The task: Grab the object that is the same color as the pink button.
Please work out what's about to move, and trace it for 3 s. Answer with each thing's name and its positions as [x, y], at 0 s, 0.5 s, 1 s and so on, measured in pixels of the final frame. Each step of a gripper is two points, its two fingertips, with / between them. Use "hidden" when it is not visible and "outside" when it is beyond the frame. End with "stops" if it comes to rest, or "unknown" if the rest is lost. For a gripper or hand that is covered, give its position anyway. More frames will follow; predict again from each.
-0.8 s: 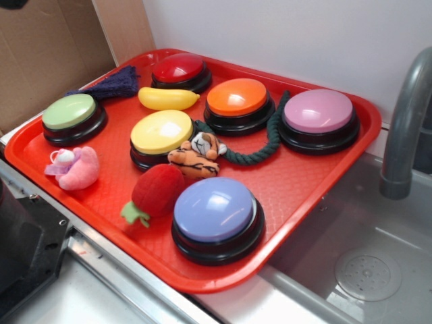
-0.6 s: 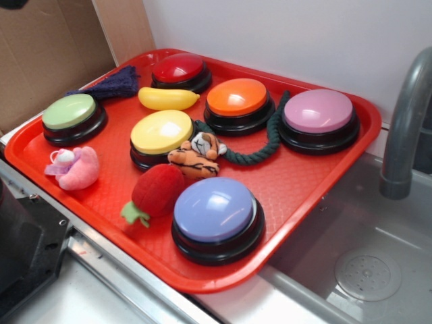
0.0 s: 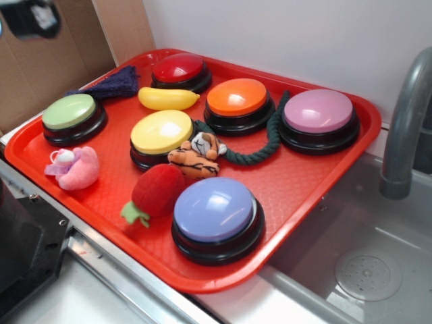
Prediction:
pink plush toy: [74, 169] [74, 169] [76, 169] [77, 169] [86, 165] [90, 155] [74, 137]
robot's right gripper: outside/[40, 30] outside/[56, 81] [22, 158]/[71, 128] [49, 176]/[96, 149] [75, 173]/[116, 151] [86, 156]/[116, 144] [71, 86]/[102, 83]

